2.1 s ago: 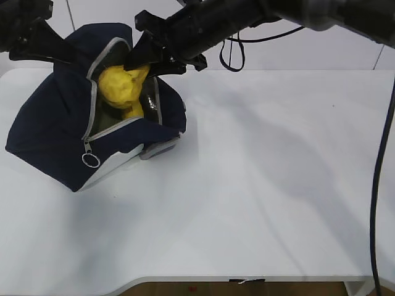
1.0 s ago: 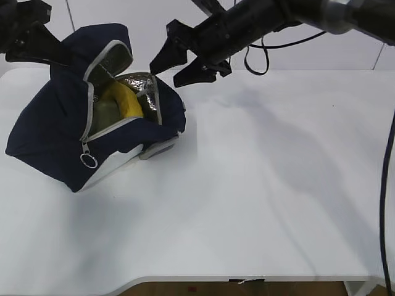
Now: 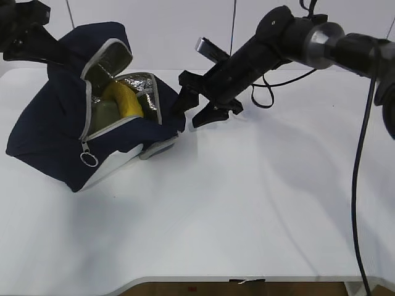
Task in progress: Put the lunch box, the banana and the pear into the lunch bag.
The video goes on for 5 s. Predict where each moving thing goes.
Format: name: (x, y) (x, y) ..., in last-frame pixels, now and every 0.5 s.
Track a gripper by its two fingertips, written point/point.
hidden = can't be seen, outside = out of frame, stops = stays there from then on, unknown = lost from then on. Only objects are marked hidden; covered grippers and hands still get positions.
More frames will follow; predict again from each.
navy lunch bag: (96, 113) (96, 113) (97, 110) (134, 98) (186, 106) (220, 112) (227, 113) (236, 112) (242, 112) stops
yellow banana: (125, 104) (125, 103) (125, 99) (136, 100) (182, 108) hidden hidden hidden hidden hidden hidden
robot's left gripper: (65, 57)/(65, 57) (64, 58)/(64, 58) (65, 60)/(65, 59) (92, 53)/(92, 53) (144, 61)/(144, 61) (178, 87)/(178, 87) (183, 78)/(192, 71) (191, 60)/(201, 51) (184, 73)/(192, 66) (125, 77)/(133, 74) (91, 98)/(103, 101)
robot's right gripper: (174, 115)/(194, 123) (172, 127)/(183, 133) (179, 114)/(179, 114) (196, 64)/(196, 64) (244, 60)/(245, 60) (261, 57)/(261, 57) (253, 63)/(265, 57) (250, 49)/(269, 41) (259, 9)/(281, 1) outside (311, 6)/(332, 2)

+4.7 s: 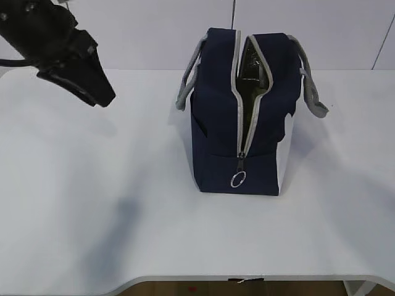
robot's left gripper: (103, 98)/(113, 99) (85, 90)/(97, 93) (79, 82)/(91, 85) (78, 82)/(91, 85) (80, 82)/(92, 85) stops
robot's right gripper: outside (313, 30)/(333, 26) (307, 117)/(325, 111) (292, 148)/(309, 139) (265, 180)/(280, 170) (239, 196)/(257, 185) (229, 204)/(250, 194) (224, 192)/(245, 184) (217, 186)/(238, 178) (220, 185)/(236, 179) (228, 181)/(239, 178)

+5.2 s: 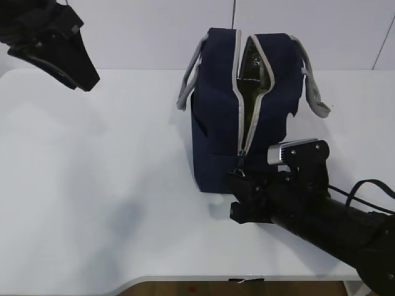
navy lunch bag: (242, 112) (242, 112) (243, 112) (243, 112) (244, 109) (242, 105) (245, 101) (244, 104) (242, 107) (238, 110) (226, 115)
robot's left gripper: (82, 82)/(94, 84) (83, 82)/(95, 84) (90, 84)/(102, 85) (98, 142)/(110, 147) (126, 146)/(138, 153) (163, 141)/(174, 148) (191, 135)/(203, 142) (211, 129)/(225, 135) (220, 119)/(225, 121) (208, 131)/(208, 131) (183, 129)/(183, 129)
robot's right gripper: (228, 181)/(239, 178) (232, 190)/(233, 190) (233, 186)/(234, 186) (245, 171)/(245, 171) (252, 120)/(252, 119) (257, 56)/(258, 56) (266, 29)/(266, 29) (259, 39)/(259, 39) (256, 36)/(256, 36) (253, 41)/(253, 41) (250, 21)/(251, 21)

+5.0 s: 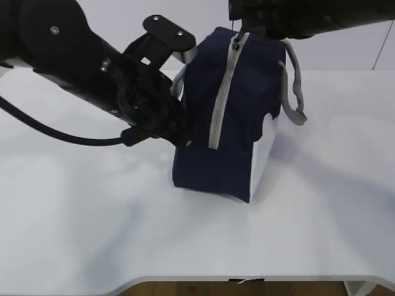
navy lunch bag: (227, 114) (212, 120) (206, 125) (199, 131) (198, 133) (198, 133) (198, 133) (197, 135) (191, 138) (185, 143) (182, 146)
robot's left gripper: (186, 129)/(186, 129) (165, 142)/(165, 142) (149, 148)/(149, 148) (144, 152)/(145, 153) (134, 124)/(155, 140) (118, 34)/(143, 40) (164, 43)/(188, 45) (187, 78)/(194, 79) (185, 85)/(185, 85) (169, 85)/(170, 85) (165, 89)/(165, 89)
robot's right gripper: (250, 21)/(251, 21) (230, 17)/(231, 17) (241, 22)/(241, 22) (248, 45)/(248, 45) (245, 45)/(246, 45) (245, 46)/(245, 46) (245, 47)/(245, 47) (245, 47)/(246, 47) (253, 54)/(253, 54) (260, 82)/(261, 82) (255, 97)/(256, 97)

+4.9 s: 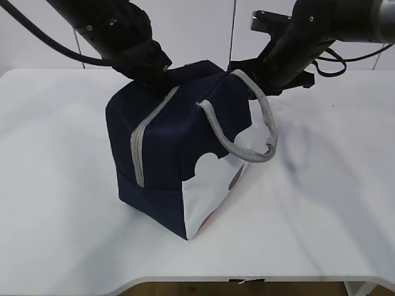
robot's left gripper: (165, 89)/(165, 89) (164, 91)/(164, 91) (161, 87)/(167, 90) (145, 57)/(169, 65) (97, 28)/(121, 33) (66, 9)/(91, 13) (23, 7)/(48, 12) outside outside outside outside
robot's right gripper: (255, 96)/(255, 96) (256, 91)/(256, 91) (248, 61)/(266, 62) (260, 32)/(285, 31) (262, 7)/(288, 7) (300, 12)/(330, 13) (366, 52)/outside outside outside outside outside

